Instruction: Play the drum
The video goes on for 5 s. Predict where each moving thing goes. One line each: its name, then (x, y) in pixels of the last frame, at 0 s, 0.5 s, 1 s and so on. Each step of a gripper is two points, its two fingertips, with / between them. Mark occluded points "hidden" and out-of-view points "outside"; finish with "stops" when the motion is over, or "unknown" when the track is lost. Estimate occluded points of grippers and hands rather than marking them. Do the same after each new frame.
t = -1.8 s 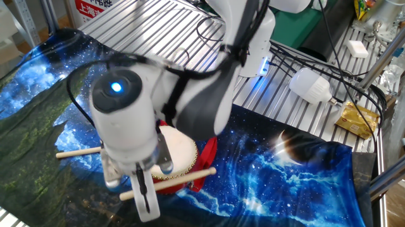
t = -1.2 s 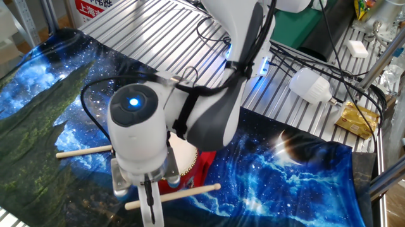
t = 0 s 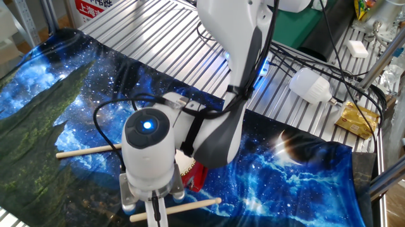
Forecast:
gripper: (154, 213)/(155, 215) (155, 216)/(155, 219) (156, 218)/(157, 220) (159, 217)/(160, 219) (160, 217)/(161, 219) (160, 217)/(161, 219) (160, 216)/(161, 219) (161, 219)/(162, 222) (160, 223)/(161, 225) stops

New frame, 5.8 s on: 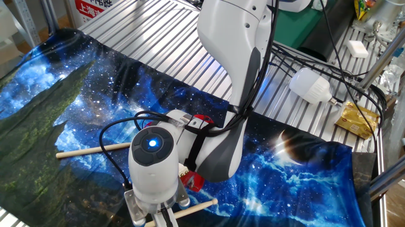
gripper: (160, 223)/(161, 226) (156, 209)/outside (156, 206)/outside (154, 206)/outside (151, 198)/(166, 226) (147, 184)/(165, 211) (147, 183)/(165, 210) (146, 183)/(165, 210) (146, 183)/(165, 210) (147, 182)/(166, 208) (148, 169)/(169, 195)

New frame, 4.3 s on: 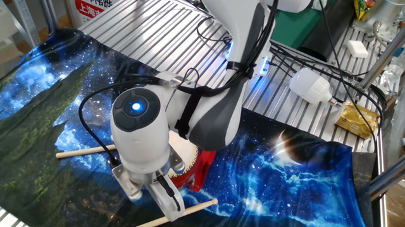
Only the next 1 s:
gripper: (146, 183)/(165, 210) (147, 180)/(166, 206) (150, 157)/(172, 182)

